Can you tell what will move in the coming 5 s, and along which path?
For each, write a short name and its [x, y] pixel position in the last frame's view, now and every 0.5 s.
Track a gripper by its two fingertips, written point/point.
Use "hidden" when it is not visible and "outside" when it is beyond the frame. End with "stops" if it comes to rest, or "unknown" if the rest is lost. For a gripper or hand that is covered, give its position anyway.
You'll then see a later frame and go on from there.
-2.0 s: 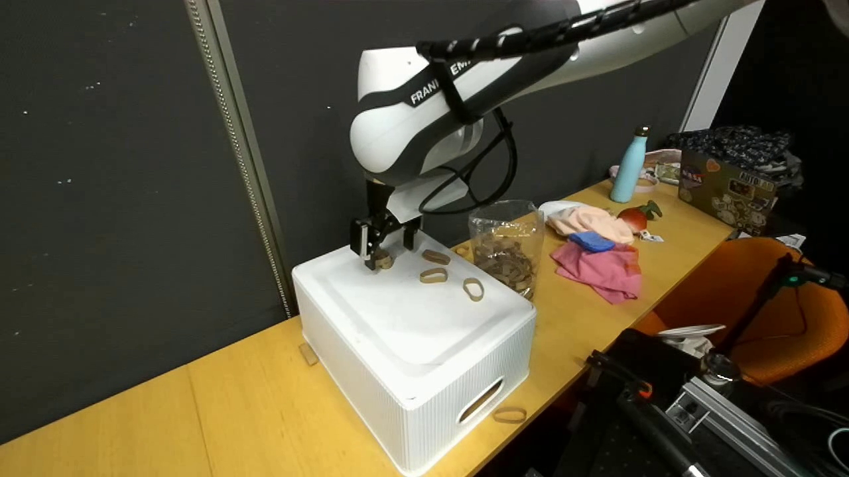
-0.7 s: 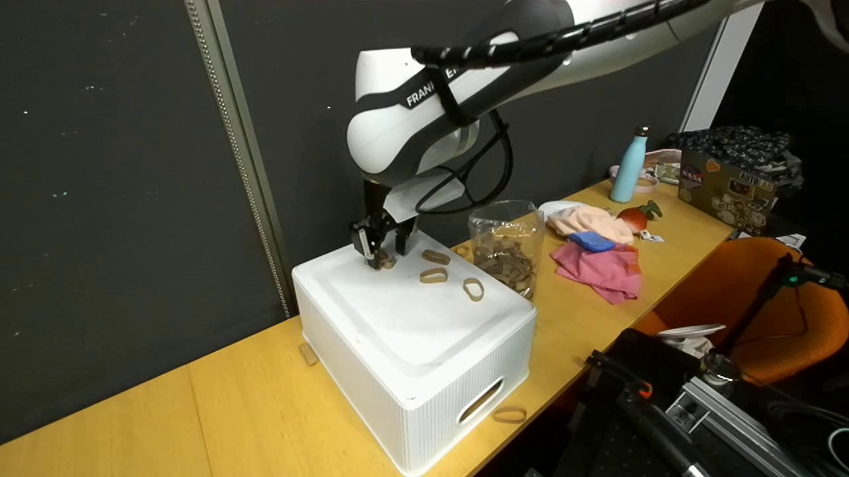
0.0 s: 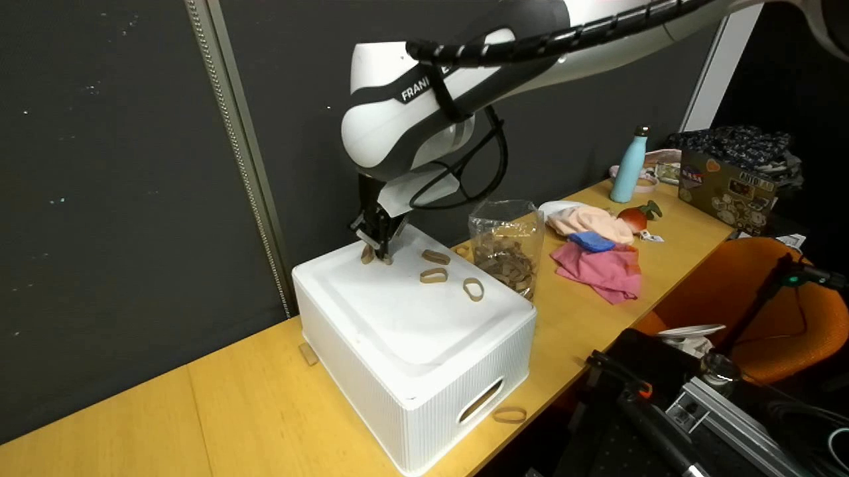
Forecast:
tan rubber band: [367, 254] [366, 252] [366, 252] [375, 254] [376, 254] [378, 252] [388, 241] [417, 224] [454, 217] [489, 214] [510, 221]
tan rubber band: [386, 257] [387, 249] [385, 241] [387, 250] [386, 251] [385, 252] [393, 245] [421, 228] [458, 220] [494, 217] [514, 226]
gripper: [383, 254]/[382, 255] [381, 245]/[379, 246] [378, 235]/[375, 236] [388, 240]/[367, 250] [391, 244]/[367, 256] [382, 251]/[379, 252] [382, 240]/[381, 240] [420, 220]/[418, 220] [470, 196]/[469, 197] [491, 213]/[489, 213] [517, 222]/[515, 222]

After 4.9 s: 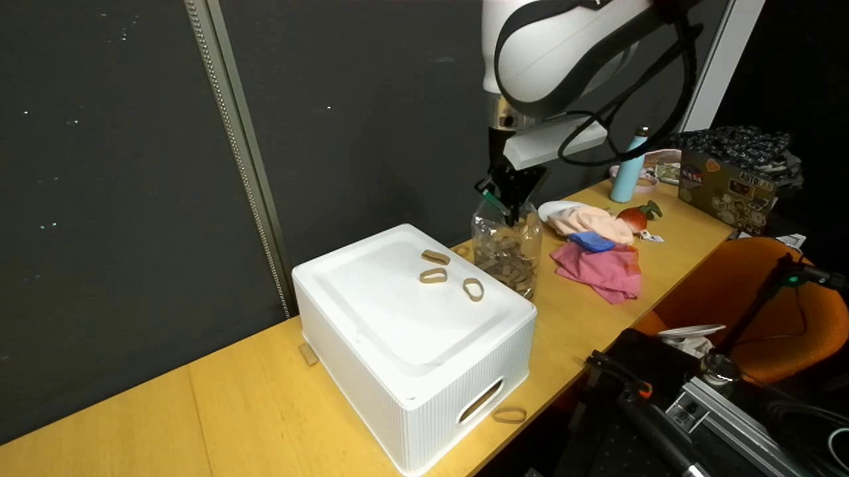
tan rubber band: [509, 224] [511, 213] [498, 211] [482, 235] [466, 263] [458, 278] stops
tan rubber band: [513, 229] [515, 217] [509, 244] stops
gripper: [513, 221]/[511, 222] [514, 208]/[512, 208] [510, 205]/[501, 208] [533, 208]/[501, 219] [531, 194]/[492, 210] [480, 206]/[444, 226] [444, 230]/[406, 249] [457, 251]/[410, 265] [497, 252]/[447, 258] [502, 261]/[451, 262] [490, 266]/[441, 264]

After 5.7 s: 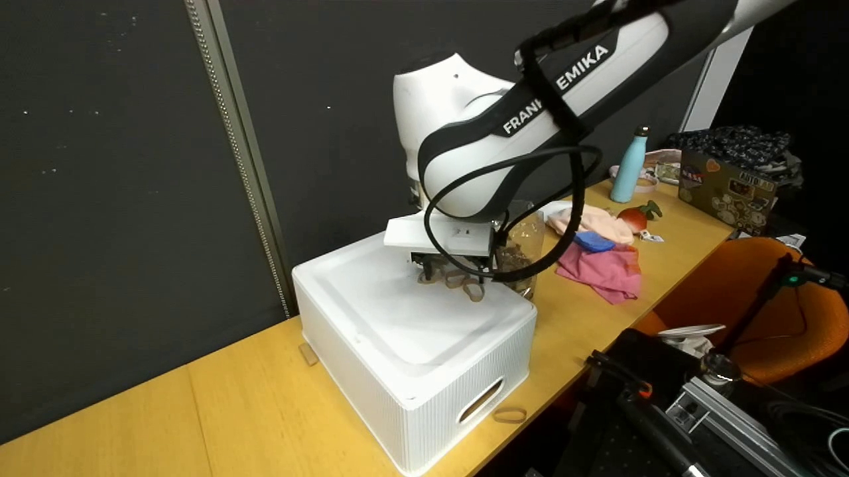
tan rubber band: [458, 278] [457, 278] [451, 279] [446, 280] [445, 273] [455, 256] [486, 232] [517, 209] [529, 207] [524, 226] [519, 245]
tan rubber band: [432, 276] [432, 277] [434, 278] [435, 280] [436, 274] [447, 258] [480, 235] [513, 211] [525, 208] [518, 224] [512, 239]
gripper: [480, 278]/[432, 275] [478, 281]/[430, 279] [467, 282]/[432, 279] [449, 281]/[442, 281] [445, 277]/[444, 277] [450, 257]/[449, 257] [492, 219]/[491, 219] [530, 196]/[528, 195] [539, 189]/[524, 188] [540, 188]/[498, 185] [503, 186]/[453, 183]

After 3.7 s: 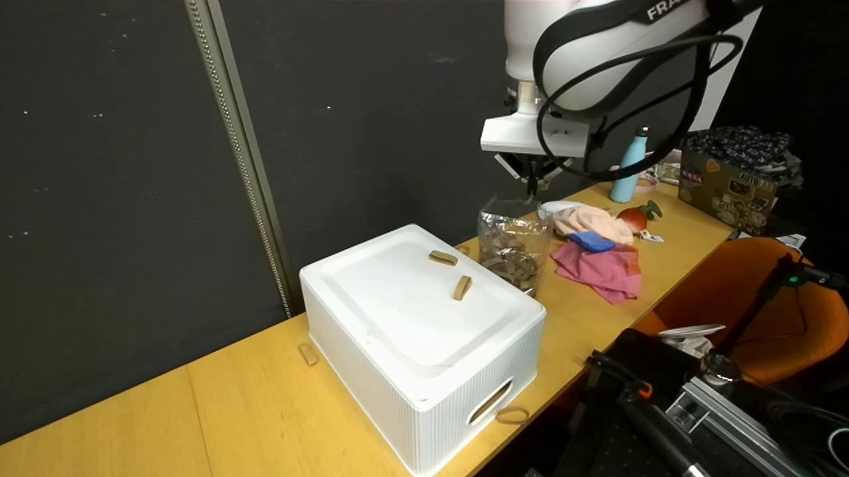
tan rubber band: [532, 197] [527, 216] [522, 235] [519, 248] stops
tan rubber band: [528, 200] [522, 215] [515, 231] [511, 241] stops
tan rubber band: [443, 258] [443, 258] [443, 258] [443, 258] [443, 258] [443, 258] [443, 258] [445, 259] [448, 260] [466, 243] [499, 224]
gripper: [534, 190]/[532, 190] [544, 191]/[517, 189] [524, 183]/[474, 180] [494, 199]/[445, 199] [471, 225]/[425, 228] [460, 250]/[415, 254] [465, 251]/[423, 255] [454, 256]/[438, 258] [444, 256]/[444, 256] [465, 238]/[464, 238] [508, 206]/[507, 206]

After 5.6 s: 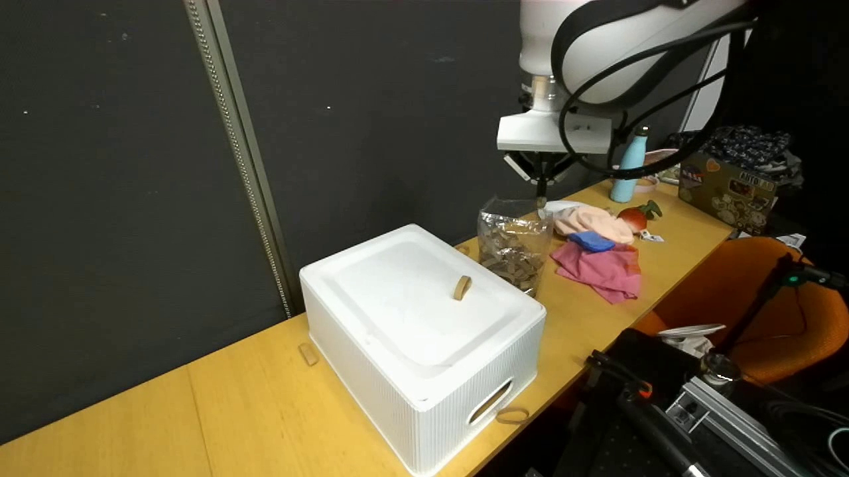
tan rubber band: [541, 207] [539, 216] [529, 252] stops
tan rubber band: [462, 288] [462, 288] [462, 288] [462, 288] [462, 288] [461, 288] [459, 288] [457, 287] [464, 274] [484, 235] [505, 204]
gripper: [542, 192]/[541, 192] [545, 195]/[534, 194] [544, 199]/[504, 197] [522, 219]/[468, 219] [512, 254]/[460, 255] [482, 270]/[433, 271] [467, 281]/[421, 282] [460, 283]/[441, 283] [457, 268]/[456, 268] [477, 228]/[476, 228] [501, 193]/[500, 193]

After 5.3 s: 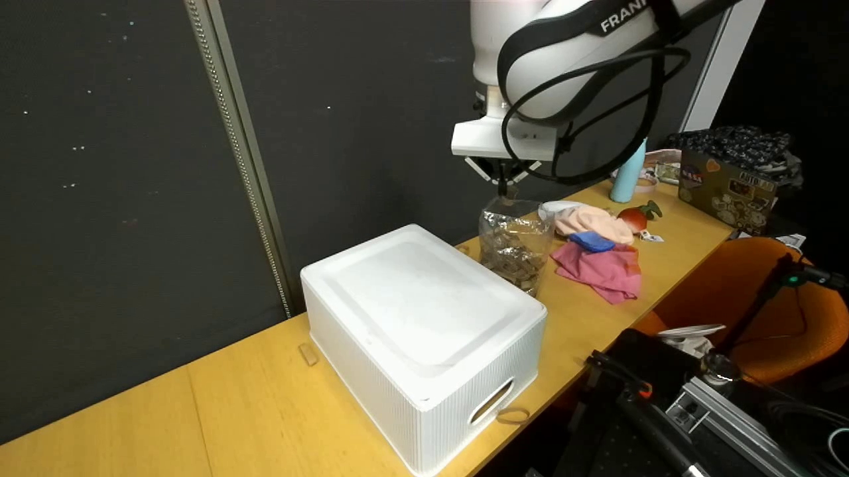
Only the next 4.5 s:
tan rubber band: [509, 196] [512, 220] [513, 240] [513, 246] stops
gripper: [504, 191]/[503, 191] [517, 208]/[509, 208] [541, 196]/[505, 195] [561, 158]/[513, 160] [577, 164]/[535, 165] [636, 157]/[607, 162] [604, 169]/[580, 181] [577, 195]/[554, 210] [549, 217]/[526, 231] [556, 228]/[533, 241]

